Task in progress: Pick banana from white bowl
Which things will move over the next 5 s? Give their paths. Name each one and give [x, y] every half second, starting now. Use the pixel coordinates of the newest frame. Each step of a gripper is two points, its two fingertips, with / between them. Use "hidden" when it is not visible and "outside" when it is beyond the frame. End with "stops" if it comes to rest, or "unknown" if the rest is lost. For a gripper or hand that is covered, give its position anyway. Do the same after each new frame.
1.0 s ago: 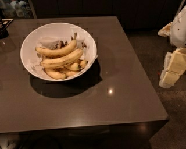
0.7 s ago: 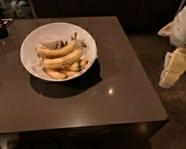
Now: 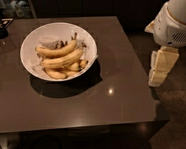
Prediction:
robot gripper with beige fingers: [154, 85]/[146, 30] [136, 84]/[120, 33] [129, 83]/[111, 33] [108, 77]/[96, 30] [87, 70]/[79, 28] [76, 68]/[70, 31] [70, 67]/[65, 35] [68, 67]/[63, 42] [68, 69]/[65, 53] [70, 68]/[67, 54] [71, 66]/[69, 54]

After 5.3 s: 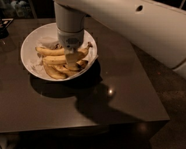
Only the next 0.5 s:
yellow banana with brown spots: [68, 57] [75, 61]
robot gripper with beige fingers: [72, 65]/[70, 54] [79, 71]/[77, 59]

